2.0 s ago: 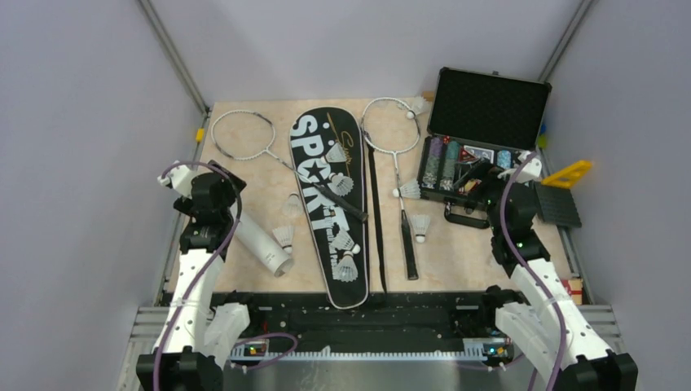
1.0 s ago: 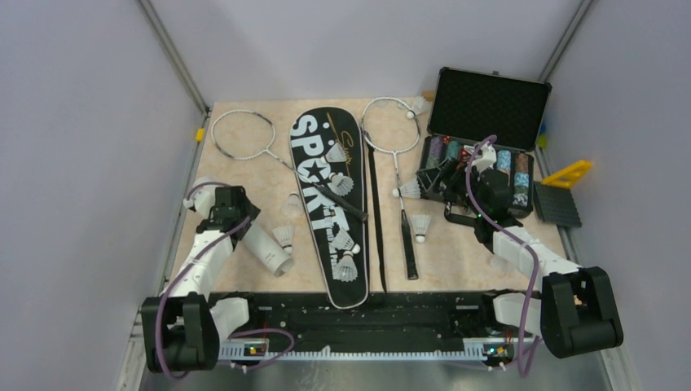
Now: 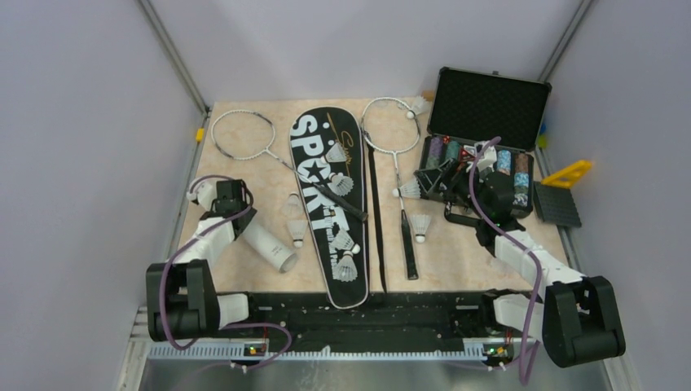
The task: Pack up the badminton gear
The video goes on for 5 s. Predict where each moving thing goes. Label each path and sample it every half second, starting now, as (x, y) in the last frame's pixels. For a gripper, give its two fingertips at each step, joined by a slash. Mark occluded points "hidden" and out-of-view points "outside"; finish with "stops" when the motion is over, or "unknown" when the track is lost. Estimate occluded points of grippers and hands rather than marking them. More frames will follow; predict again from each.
white shuttlecock tube: (245, 225) (252, 176) (323, 156) (328, 184) (327, 185) (327, 186) (328, 186) (326, 180) (290, 158) (278, 166) (280, 172)
clear plastic tube lid: (201, 184) (235, 116) (387, 123) (394, 180) (391, 181) (393, 181) (410, 178) (432, 181) (441, 239) (439, 252) hidden
robot's left gripper: (236, 227)/(246, 214) (240, 165)/(255, 157) (322, 153)/(329, 174) (322, 175)/(325, 196) (321, 174)/(324, 195) (320, 177)/(323, 197) (321, 179)/(324, 200) (317, 171)/(322, 190) (279, 151)/(298, 161) (270, 167)/(289, 176) (272, 172)/(291, 180)
robot's right gripper: (417, 171)/(436, 173) (415, 174)/(433, 174) (414, 179)/(429, 169) (422, 181)/(430, 163) (380, 186)/(385, 176) (379, 193)/(385, 185) (389, 191)/(389, 191) (426, 181)/(426, 181) (439, 234)/(439, 234) (405, 222)/(434, 219) (344, 272)/(357, 242)

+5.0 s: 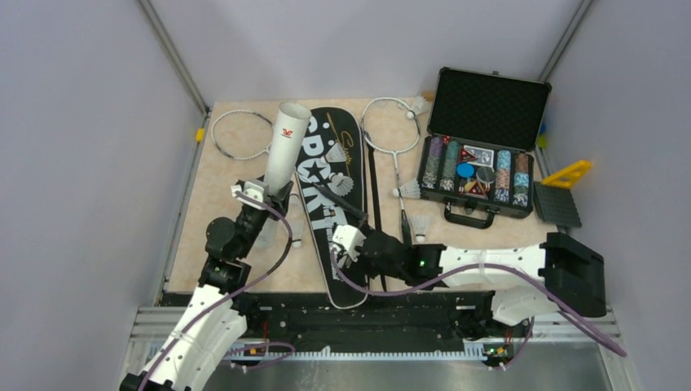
white shuttlecock tube: (280, 172) (285, 173) (297, 179) (307, 192) (312, 203) (313, 205) (313, 203) (308, 203) (307, 202) (272, 182) (231, 172)
white shuttlecock: (345, 268) (345, 268) (355, 239) (376, 186) (368, 183) (356, 182) (351, 178) (347, 176) (341, 176) hidden hidden
robot's left gripper: (272, 172)/(291, 180) (277, 172)/(295, 181) (291, 180)/(307, 192) (300, 188)/(313, 203) (304, 196)/(316, 213) (306, 199)/(318, 216) (306, 199)/(318, 216) (304, 196)/(316, 213) (302, 197)/(315, 214) (269, 177)/(288, 185) (230, 177)/(250, 174)
robot's right gripper: (346, 273)/(359, 243) (346, 258)/(348, 252) (353, 224)/(353, 224) (381, 175)/(381, 175) (374, 172)/(374, 172) (353, 177)/(353, 177) (346, 184)/(355, 174) (355, 180)/(380, 161) (331, 179)/(355, 161) (388, 167)/(412, 141) (320, 226)/(324, 199)

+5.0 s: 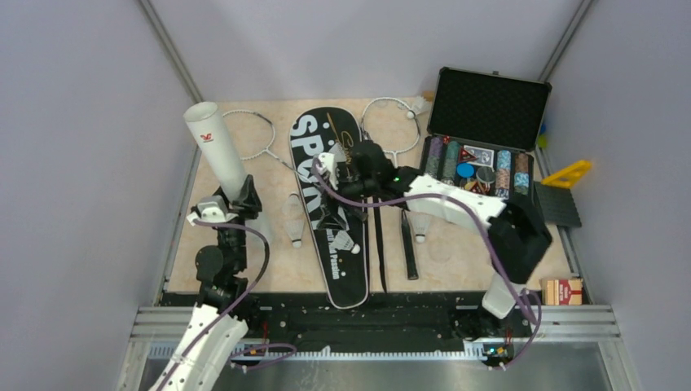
white shuttlecock tube: (230, 172) (231, 175) (236, 177) (250, 177) (300, 192) (318, 208) (317, 211) (317, 216) (318, 219) (317, 227) (314, 219)
white shuttlecock: (295, 232) (295, 232) (291, 232) (299, 215) (346, 158) (381, 162) hidden hidden hidden hidden hidden
robot's left gripper: (229, 177)/(250, 175) (228, 181)/(248, 179) (234, 181)/(254, 179) (242, 180)/(262, 179) (293, 192)/(308, 205) (312, 207)/(321, 224) (313, 209)/(322, 226) (315, 212)/(323, 230) (316, 214)/(324, 233) (320, 219)/(326, 239) (316, 214)/(323, 233)
robot's right gripper: (318, 226)/(321, 199) (299, 239)/(294, 214) (297, 243)/(292, 221) (309, 234)/(309, 234) (358, 163)/(358, 163) (393, 165)/(393, 165) (385, 189)/(385, 189) (382, 197)/(382, 197) (376, 202)/(376, 202) (359, 217)/(358, 216) (367, 204)/(365, 172)

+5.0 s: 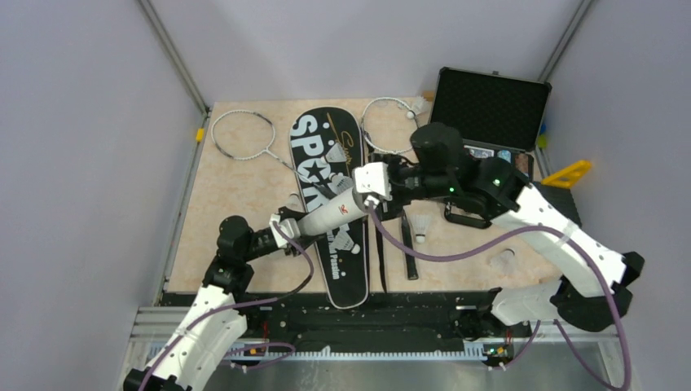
white shuttlecock tube: (316, 221) (280, 183) (253, 175) (259, 175) (269, 177) (298, 195) (317, 216) (317, 220) (317, 222) (315, 221) (292, 199)
white shuttlecock: (345, 242) (345, 242) (345, 242) (344, 229) (342, 196) (366, 165) (376, 171) (358, 192) (355, 199) (353, 197) (345, 181)
robot's left gripper: (316, 215)/(323, 233) (271, 178)/(289, 186) (248, 176)/(269, 177) (254, 176)/(273, 178) (265, 177)/(284, 181) (302, 195)/(315, 210) (318, 211)/(326, 230) (320, 213)/(327, 233) (319, 218)/(326, 238) (317, 214)/(325, 233) (300, 190)/(314, 205)
robot's right gripper: (365, 206)/(363, 176) (380, 165)/(410, 135) (346, 244)/(357, 218) (337, 253)/(346, 233) (337, 208)/(344, 200) (374, 157)/(380, 152) (381, 173)/(385, 167) (362, 193)/(364, 187) (340, 205)/(342, 199) (354, 192)/(372, 160) (389, 163)/(423, 140)

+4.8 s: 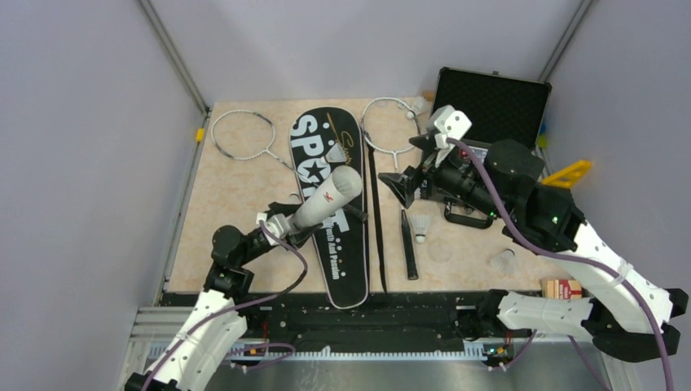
white shuttlecock tube: (312, 211) (259, 181) (238, 178) (237, 178) (245, 176) (282, 183) (310, 204) (316, 212) (320, 218) stops
white shuttlecock: (294, 204) (294, 204) (294, 204) (294, 204) (303, 193) (354, 148) (384, 168) (380, 182) (372, 192) (363, 191) (361, 191)
robot's left gripper: (312, 204)/(322, 222) (258, 177)/(277, 179) (233, 183)/(251, 177) (233, 184)/(251, 178) (242, 180)/(260, 177) (279, 180)/(297, 188) (309, 200)/(321, 216) (321, 212)/(328, 231) stops
robot's right gripper: (380, 173)/(408, 141) (369, 182)/(397, 164) (307, 219)/(315, 191) (289, 210)/(291, 193) (299, 201)/(299, 201) (361, 129)/(361, 129) (386, 156)/(386, 156) (384, 175)/(384, 175) (368, 180)/(368, 180) (366, 183)/(368, 167) (369, 189)/(378, 153)

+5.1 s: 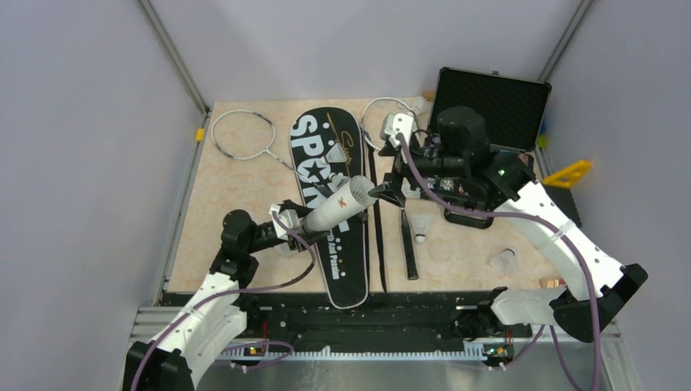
white shuttlecock tube: (322, 216) (322, 215) (319, 210) (295, 189) (272, 173) (270, 173) (279, 176) (309, 189) (315, 198) (318, 204) (318, 204)
white shuttlecock: (421, 227) (421, 227) (421, 227) (421, 227) (421, 227) (422, 225) (421, 203) (410, 149) (381, 154) (359, 162) hidden
robot's left gripper: (323, 211)/(330, 230) (324, 215)/(329, 234) (320, 207)/(328, 225) (287, 177)/(304, 186) (268, 173)/(286, 176) (267, 174)/(285, 176) (272, 175)/(290, 178) (307, 189)/(320, 202) (319, 202)/(328, 219) stops
robot's right gripper: (369, 192)/(377, 156) (349, 193)/(358, 160) (372, 159)/(396, 124) (403, 161)/(436, 145) (407, 218)/(426, 196) (413, 219)/(423, 205) (412, 208)/(412, 208) (413, 152)/(413, 152) (377, 147)/(377, 147) (356, 158)/(356, 158) (334, 175)/(334, 175)

